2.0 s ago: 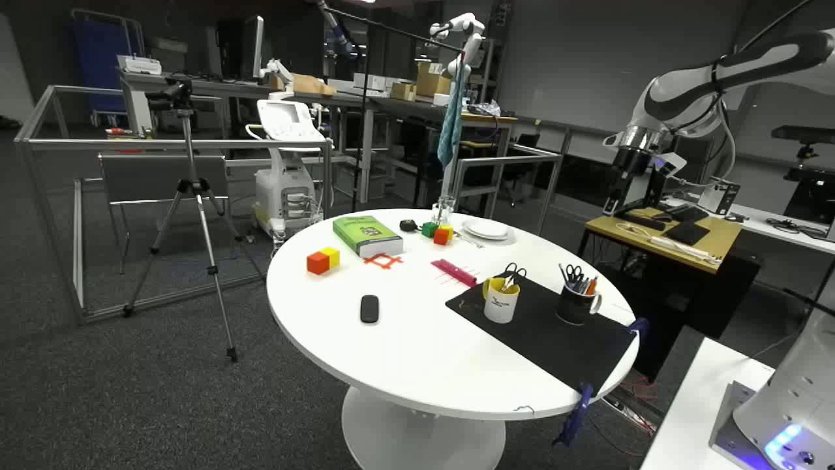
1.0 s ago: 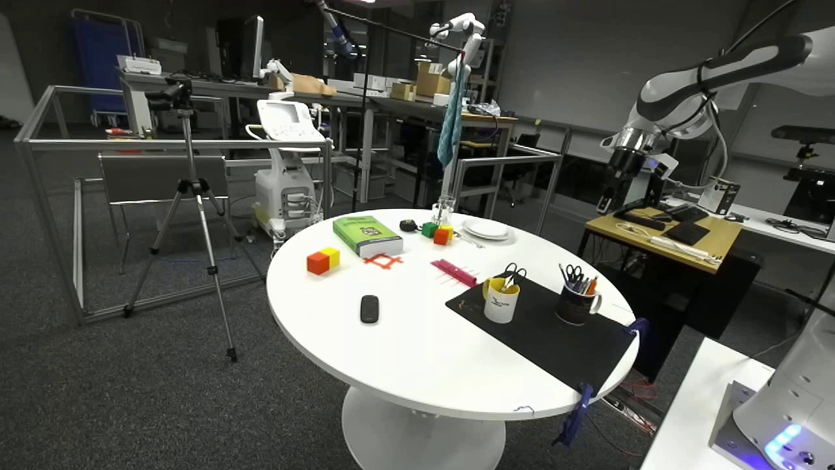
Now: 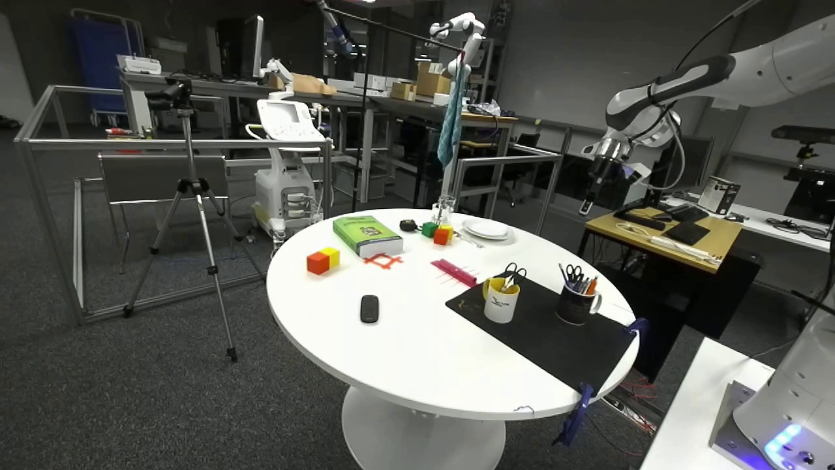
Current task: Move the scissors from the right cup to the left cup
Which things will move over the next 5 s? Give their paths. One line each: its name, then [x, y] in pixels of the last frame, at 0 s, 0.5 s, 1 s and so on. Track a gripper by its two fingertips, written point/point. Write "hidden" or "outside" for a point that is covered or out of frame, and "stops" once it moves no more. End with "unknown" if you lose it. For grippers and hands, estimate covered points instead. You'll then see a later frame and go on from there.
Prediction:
gripper: [582, 216]/[583, 215] [580, 221]/[581, 219] [573, 226]/[575, 226] [573, 239]/[581, 242] [574, 243]/[585, 247] [573, 244]/[585, 248] [568, 246]/[584, 251] [563, 250]/[580, 257] [562, 254]/[580, 261] [565, 257]/[580, 263] [573, 264]/[578, 266]

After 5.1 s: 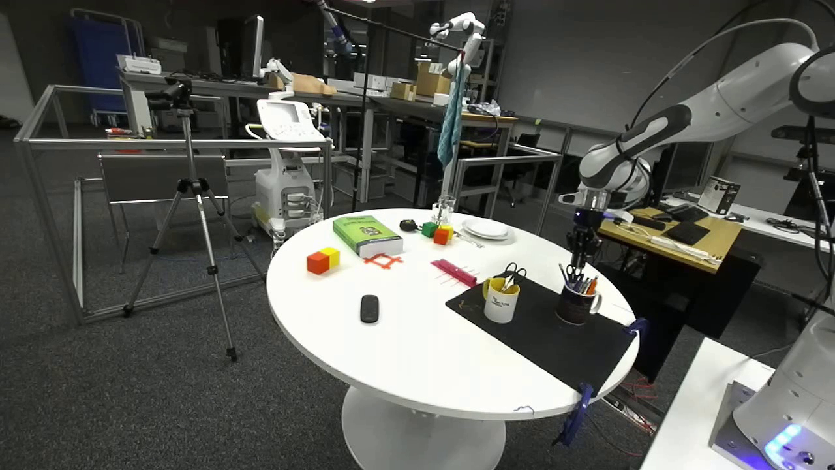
black-handled scissors: [571, 287] [572, 287] [572, 286] [572, 283] [572, 276] [573, 264] [574, 252] [572, 240] [563, 236] [556, 235] [556, 231]
gripper: [575, 267]/[580, 269] [579, 273]/[583, 275] [580, 274]/[582, 274] [579, 270]/[580, 271] [577, 262]/[579, 262] [580, 249]/[582, 250] [582, 238]/[584, 239] [580, 225]/[582, 225] [571, 221]/[572, 222] [564, 220]/[566, 221] [566, 215]/[567, 216]

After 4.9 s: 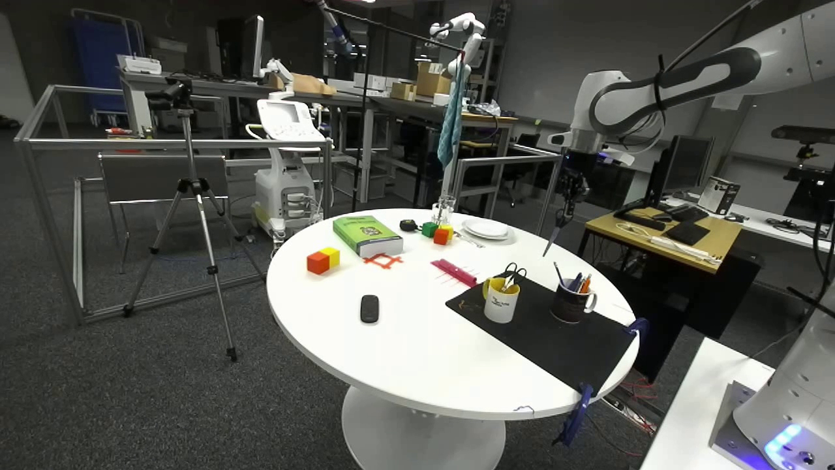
black-handled scissors: [556, 231] [556, 231] [539, 229] [523, 227] [515, 225] [511, 228] [506, 236] [504, 247] [505, 247] [513, 248] [517, 251]
gripper: [566, 215]/[567, 216] [566, 215]/[567, 216] [551, 215]/[552, 216] [533, 215]/[533, 216] [526, 214]/[526, 215] [523, 217]/[522, 218] [518, 228]/[517, 228] [515, 236]/[513, 236] [515, 236]/[514, 236] [522, 236]/[520, 236] [526, 238]/[525, 238]

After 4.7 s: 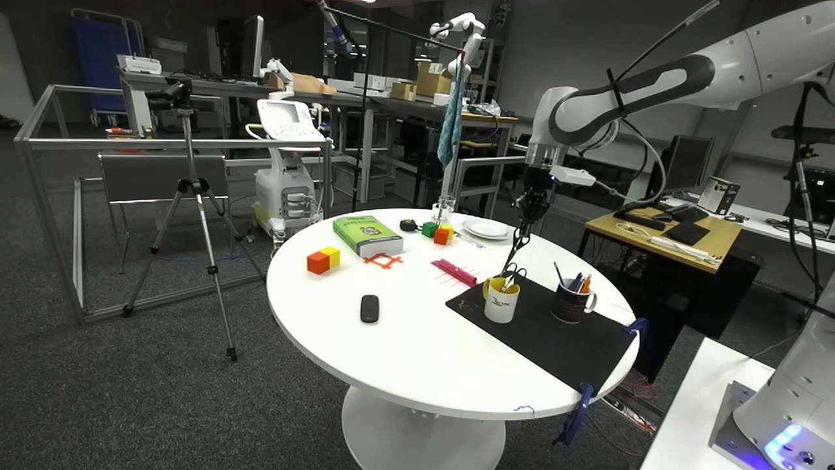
black-handled scissors: [515, 248] [518, 252] [517, 262] [515, 272] [509, 277] [506, 279] [506, 284] [506, 286] stops
gripper: [525, 237]/[523, 237] [526, 240]/[525, 240] [527, 248]/[526, 248] [526, 258]/[524, 259] [517, 262]/[516, 262] [516, 264]/[514, 264] [516, 269]/[514, 269] [516, 272]/[515, 272] [519, 272]/[510, 273] [520, 263]/[504, 265] [515, 250]/[501, 251]

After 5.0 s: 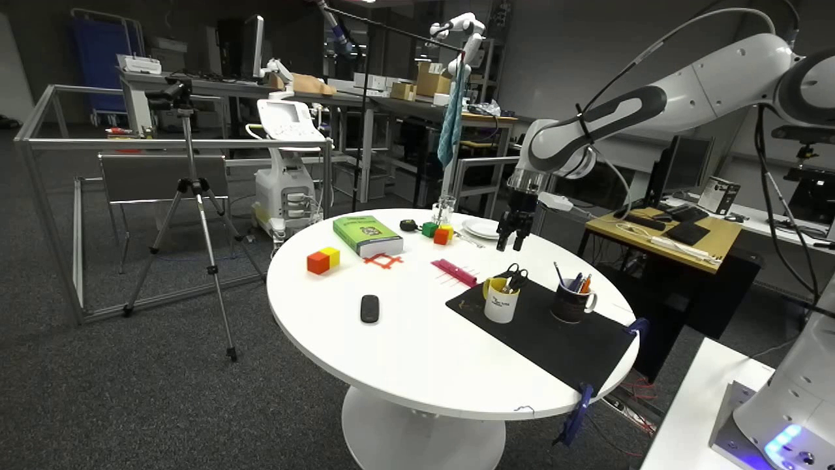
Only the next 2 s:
gripper: [515, 250]/[501, 251] [517, 233]/[503, 235] [523, 213]/[510, 217] [532, 203]/[520, 207] [541, 195]/[529, 200]

